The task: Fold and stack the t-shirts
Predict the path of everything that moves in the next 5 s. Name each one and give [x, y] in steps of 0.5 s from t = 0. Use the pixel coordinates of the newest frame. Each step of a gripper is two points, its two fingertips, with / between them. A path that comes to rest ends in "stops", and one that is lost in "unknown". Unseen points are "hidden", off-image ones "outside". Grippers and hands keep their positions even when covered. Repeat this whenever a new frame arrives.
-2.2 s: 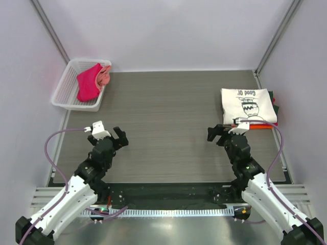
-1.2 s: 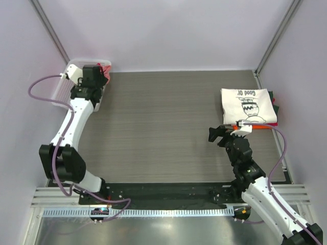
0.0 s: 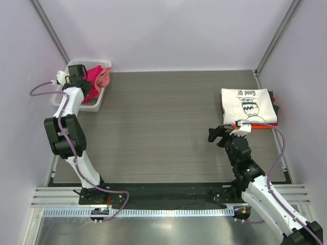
red t-shirt: [89, 84] [97, 86] [161, 89] [177, 101] [177, 101] [177, 101] [177, 101] [177, 98] [177, 101] [180, 114] [183, 127]
salmon pink t-shirt: [102, 79] [97, 87] stops
robot's left gripper: [88, 88]/[88, 88] [63, 64]/[63, 64] [151, 57]/[151, 56] [126, 124]/[135, 111] [137, 117]/[152, 109] [151, 108]/[167, 103] [155, 104]/[171, 101] [146, 107]/[162, 103] [119, 115]/[132, 104] [148, 110]/[163, 105] [157, 109]/[168, 107]
robot's right gripper: [210, 129]/[226, 132] [210, 129]/[226, 132] [211, 129]/[226, 132] [211, 129]/[227, 132] [209, 112]/[217, 115] [203, 110]/[209, 114] [199, 108]/[201, 110] [191, 95]/[191, 95] [203, 73]/[204, 73] [213, 108]/[213, 108] [219, 131]/[219, 131]

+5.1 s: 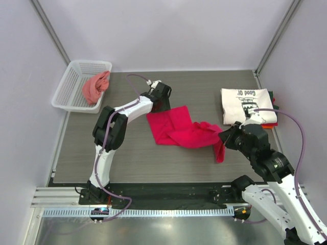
red t-shirt: [184, 131] [184, 131] [178, 123] [169, 115] [166, 121] [168, 127] [168, 127] [168, 127] [168, 127] [172, 116] [184, 120]
robot's left gripper: [158, 111]/[167, 109] [163, 110]/[164, 110] [144, 102]/[144, 102] [102, 91]/[102, 91] [94, 127]/[94, 127] [96, 138]/[96, 138] [96, 137]/[96, 137] [96, 137]/[96, 137] [95, 136]/[95, 136] [93, 123]/[93, 123] [53, 97]/[53, 97]
robot's right gripper: [220, 134]/[220, 134] [221, 136]/[221, 136] [217, 136]/[217, 136] [227, 86]/[227, 86] [219, 142]/[230, 151] [210, 127]/[216, 130] [207, 111]/[212, 114] [204, 111]/[207, 112] [207, 111]/[207, 111] [209, 89]/[209, 89] [268, 66]/[268, 66]

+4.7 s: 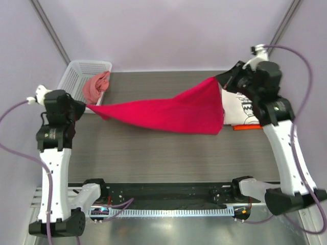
red t-shirt: [174, 111] [189, 124] [176, 144] [178, 65] [166, 70] [166, 112] [166, 123] [167, 119] [171, 100] [182, 116] [170, 70]
robot's left gripper: [82, 103]/[82, 103] [52, 102]/[52, 102] [89, 98]/[89, 98] [78, 37]/[78, 37] [100, 92]/[100, 92] [107, 135]/[107, 135] [103, 144]/[103, 144] [100, 134]/[100, 134] [62, 98]/[62, 98] [76, 74]/[76, 74] [76, 39]/[76, 39]
robot's right gripper: [217, 76]/[217, 76] [326, 89]/[326, 89] [234, 54]/[234, 54] outside [230, 62]/[230, 62] [219, 126]/[219, 126] [219, 141]/[219, 141] [226, 125]/[226, 125] [281, 81]/[281, 81] [281, 13]/[281, 13] [250, 1]/[250, 1]

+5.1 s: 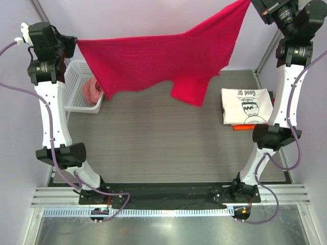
red t-shirt: [167, 59] [167, 76] [165, 107] [166, 117] [167, 117] [167, 113] stops
robot's left gripper: [75, 38]/[75, 38] [93, 82]/[93, 82] [102, 123]/[102, 123] [101, 143]/[101, 143] [102, 139]/[102, 139] [100, 128]/[100, 128] [103, 124]/[103, 124] [105, 125]/[106, 123] [99, 133]/[105, 118] [105, 150]/[108, 137] [107, 142]/[108, 131]
robot's right gripper: outside [239, 44]/[239, 44] [228, 107]/[228, 107] [226, 131]/[226, 131] [226, 117]/[226, 117] [226, 98]/[226, 98] [222, 96]/[222, 96] [216, 89]/[223, 95] [218, 110]/[227, 119] [223, 135]/[226, 142] [224, 133]/[224, 134]

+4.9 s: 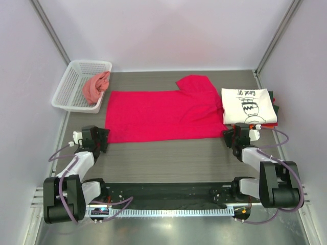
red t-shirt: [167, 113] [167, 113] [167, 113] [166, 105] [167, 121] [166, 121] [165, 111] [169, 100] [172, 98] [159, 76] [156, 83]
robot's left gripper: [107, 143]/[108, 131] [107, 142]/[108, 135] [107, 141]/[107, 141] [100, 116]/[100, 116] [102, 146]/[102, 146] [101, 152]/[101, 152] [92, 111]/[92, 111] [72, 77]/[72, 77] [71, 67]/[71, 67] [79, 50]/[79, 50] [99, 99]/[99, 99]
robot's right gripper: [223, 131]/[225, 136] [224, 133]/[224, 133] [225, 134]/[225, 134] [226, 106]/[226, 106] [226, 137]/[226, 137] [227, 146]/[227, 146] [229, 92]/[229, 92] [251, 56]/[251, 56] [255, 45]/[255, 45] [234, 35]/[234, 35] [221, 86]/[221, 86]

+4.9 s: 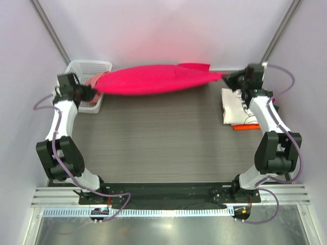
red t-shirt: [155, 79] [164, 107] [168, 123] [168, 127] stops
robot's left gripper: [97, 90]/[97, 90] [107, 133]/[107, 133] [103, 149]/[103, 149] [95, 158]/[100, 142] [95, 129]/[103, 114] [106, 109]/[116, 97] [110, 104]/[121, 95] [108, 103]/[120, 94] [113, 97]/[122, 93] [111, 98]/[120, 96] [111, 101]/[118, 100]
robot's right gripper: [223, 78]/[223, 78] [222, 121]/[222, 121] [226, 146]/[226, 147] [229, 141]/[235, 151] [219, 103]/[226, 108] [206, 81]/[212, 84] [204, 83]/[209, 85] [206, 84]/[206, 84] [211, 84]/[211, 84] stops

